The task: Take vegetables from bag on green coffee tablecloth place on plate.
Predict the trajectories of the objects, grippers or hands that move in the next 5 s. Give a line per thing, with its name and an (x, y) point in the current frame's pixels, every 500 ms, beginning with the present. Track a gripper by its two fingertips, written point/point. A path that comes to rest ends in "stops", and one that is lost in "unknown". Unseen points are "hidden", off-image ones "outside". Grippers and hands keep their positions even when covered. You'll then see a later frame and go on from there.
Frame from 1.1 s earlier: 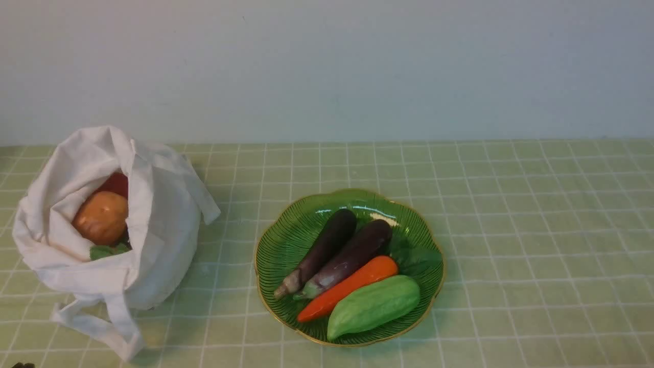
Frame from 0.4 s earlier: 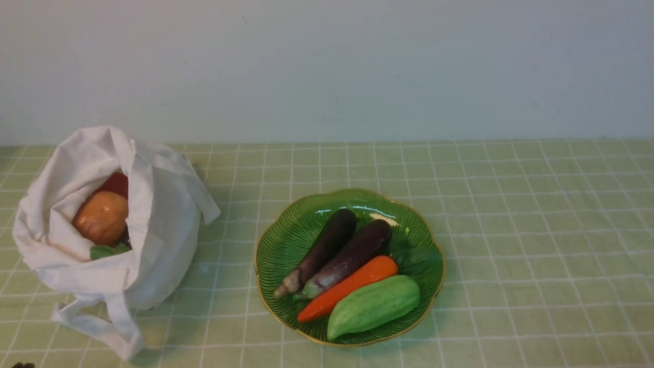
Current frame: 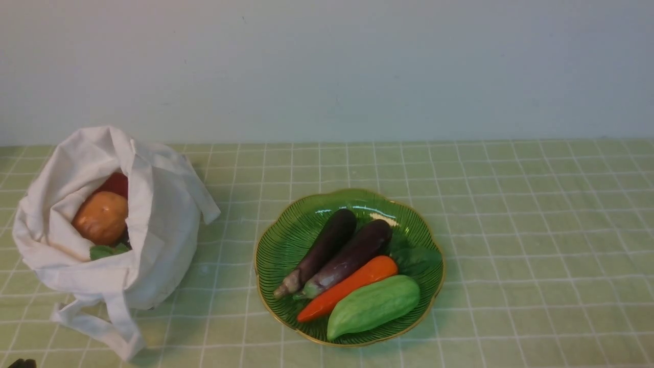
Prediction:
brown potato: (102, 219) (102, 219) (102, 219) (102, 219) (102, 219) (101, 219) (99, 221) (97, 224) (87, 225) (60, 206) (244, 204)
robot's left gripper: outside outside outside (79, 195)/(79, 195) (100, 190)/(114, 193) (86, 193)/(132, 205) (97, 201)/(137, 222) (84, 206)/(124, 228) (88, 212)/(124, 230) (29, 171)/(84, 184) (245, 182)/(284, 199)

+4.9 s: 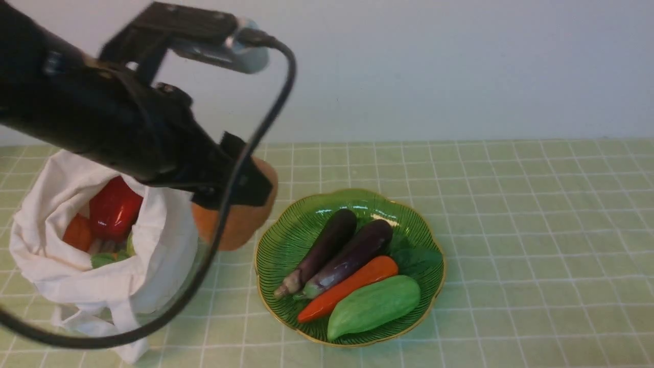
brown potato: (234, 202) (293, 216) (294, 228) stops
robot's left gripper: (220, 176)/(260, 193) (288, 196)/(321, 211) (286, 198)/(327, 217) (190, 79)/(194, 81) (49, 48)/(49, 48) outside outside outside (19, 360)/(19, 360) outside outside

